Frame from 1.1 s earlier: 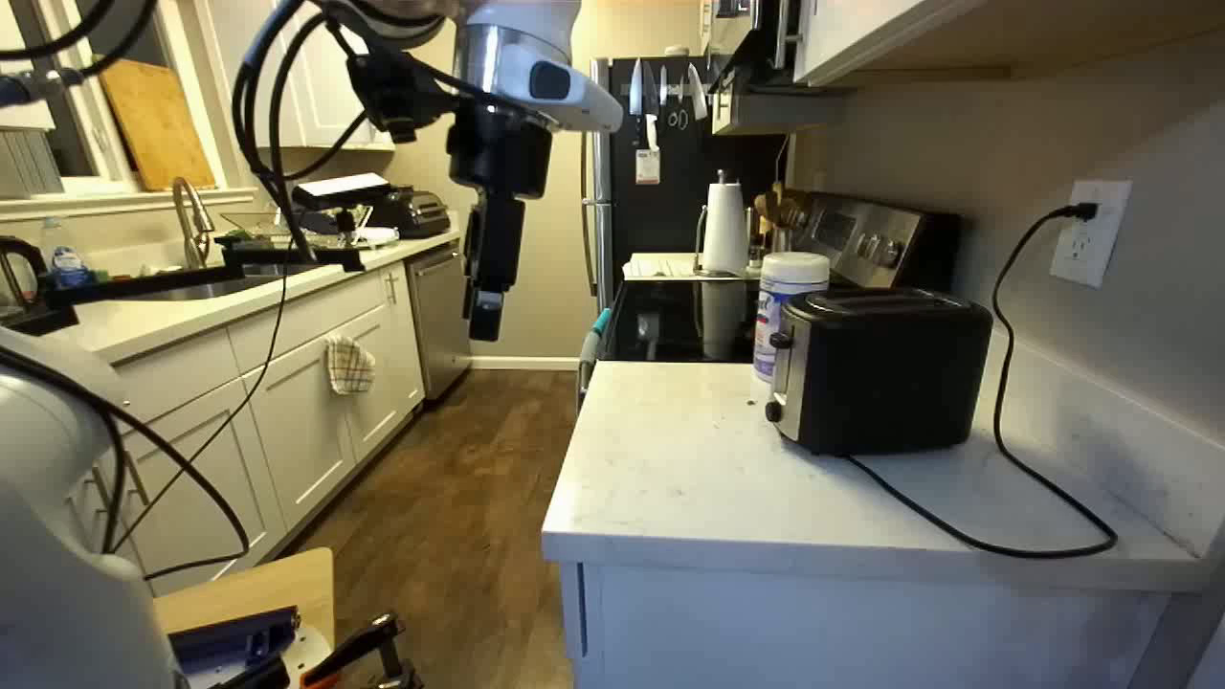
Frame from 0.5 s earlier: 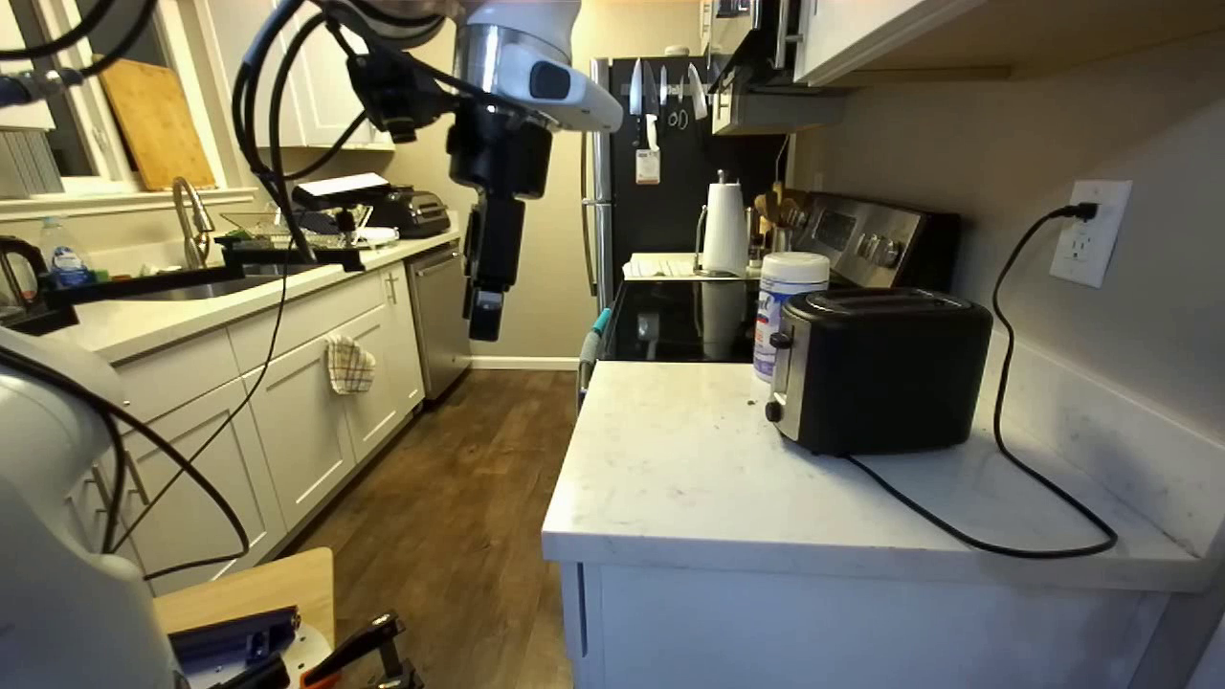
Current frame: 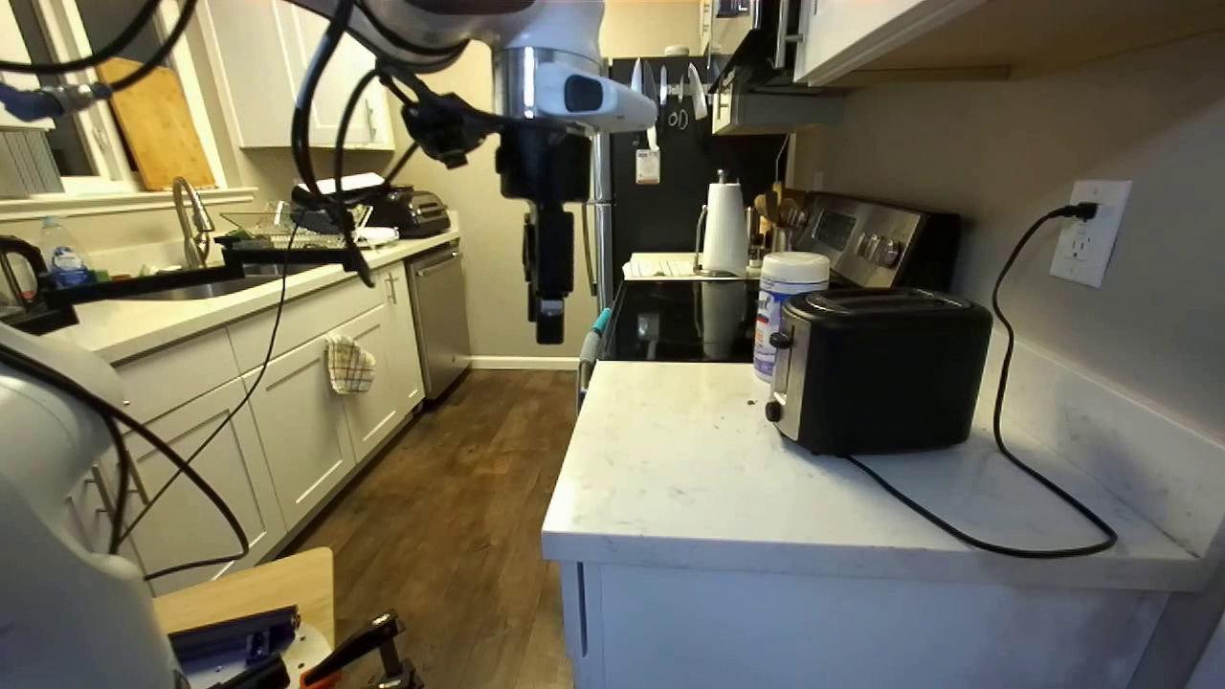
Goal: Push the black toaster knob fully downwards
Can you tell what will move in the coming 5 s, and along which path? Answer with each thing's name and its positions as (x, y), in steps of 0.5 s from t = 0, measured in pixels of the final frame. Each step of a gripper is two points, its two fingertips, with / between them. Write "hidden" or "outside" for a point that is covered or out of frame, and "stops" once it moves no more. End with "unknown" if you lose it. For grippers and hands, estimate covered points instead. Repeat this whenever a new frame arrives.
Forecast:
black toaster lever knob: (781, 341) (781, 341) (781, 341) (781, 341) (781, 341) (781, 341) (781, 341) (781, 344) (779, 359) (777, 375) (775, 388)
gripper: (549, 343)/(541, 325) (660, 355)/(650, 329) (709, 314)/(698, 288) (743, 304)/(738, 290) (758, 302)/(758, 302) (763, 322)/(763, 321) (775, 336)/(775, 336) (778, 339)/(778, 339) (782, 341)/(781, 340) (774, 365)/(774, 365) (772, 384)/(772, 383)

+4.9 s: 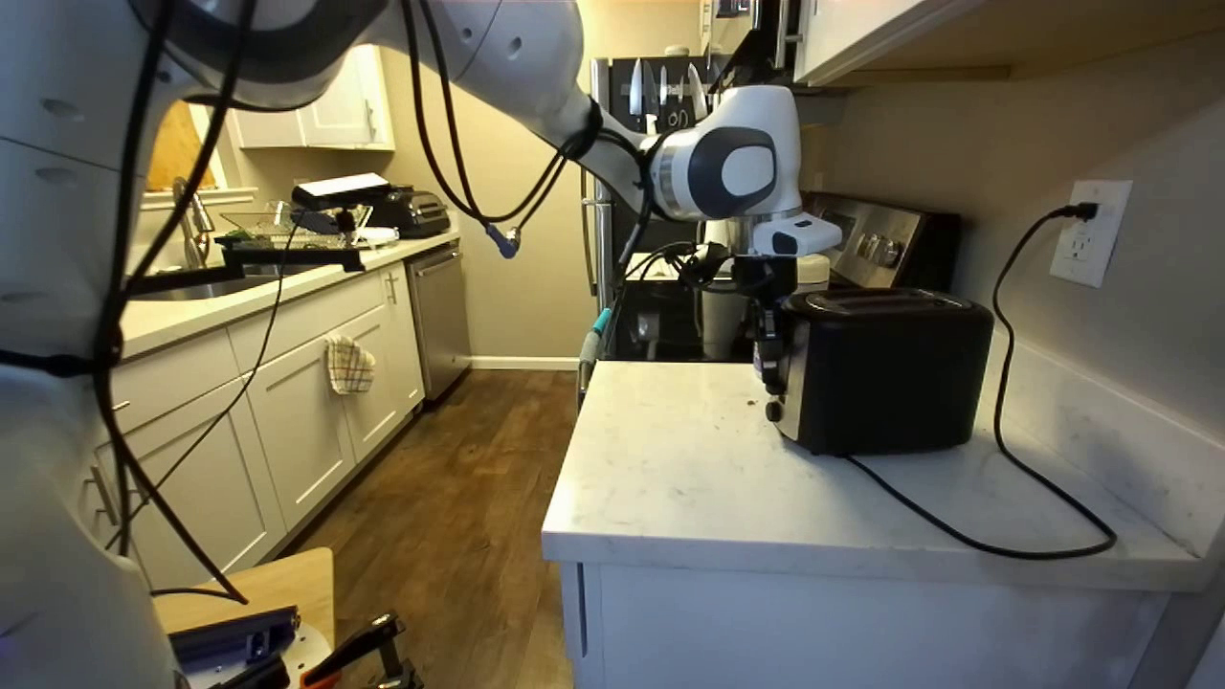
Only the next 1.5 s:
gripper: (772, 383)/(772, 382) (770, 386)/(770, 385) (772, 381)/(772, 381) (698, 336)/(698, 335)

